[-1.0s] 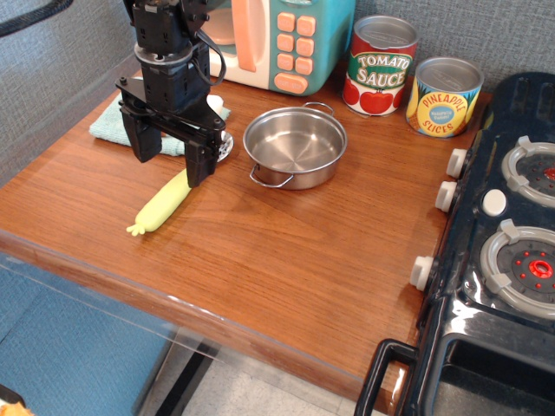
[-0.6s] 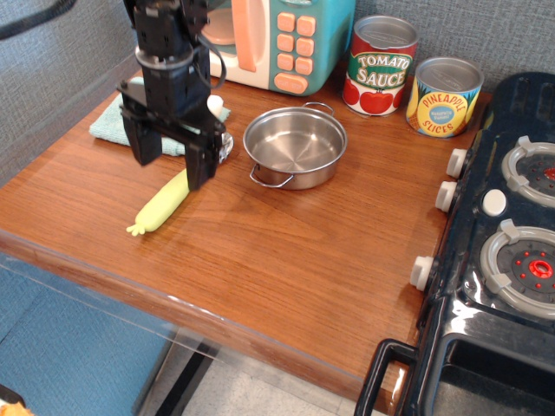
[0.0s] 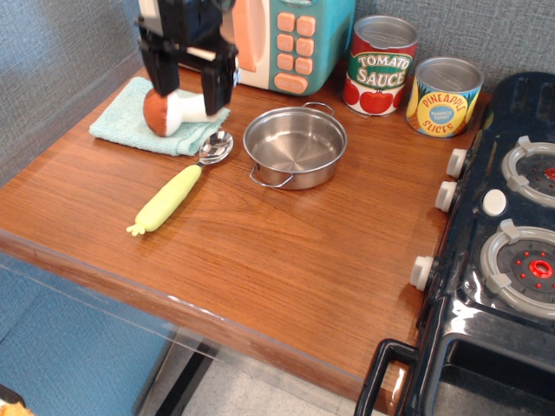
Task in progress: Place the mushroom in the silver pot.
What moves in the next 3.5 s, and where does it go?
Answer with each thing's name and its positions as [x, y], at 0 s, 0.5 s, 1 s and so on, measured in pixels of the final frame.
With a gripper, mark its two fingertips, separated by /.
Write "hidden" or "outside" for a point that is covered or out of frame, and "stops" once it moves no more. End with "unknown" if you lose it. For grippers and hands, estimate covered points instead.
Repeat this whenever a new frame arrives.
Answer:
toy mushroom with brown cap: [181, 110] [181, 110] [180, 112] [181, 107] [219, 49] [298, 102] [295, 143] [292, 141]
black robot gripper: [166, 94]/[214, 114] [133, 78]/[182, 95] [124, 103]/[172, 118] [139, 107]/[172, 117] [177, 52]/[207, 62] [255, 97]/[286, 110] [260, 108]/[303, 131] [265, 87]/[310, 110]

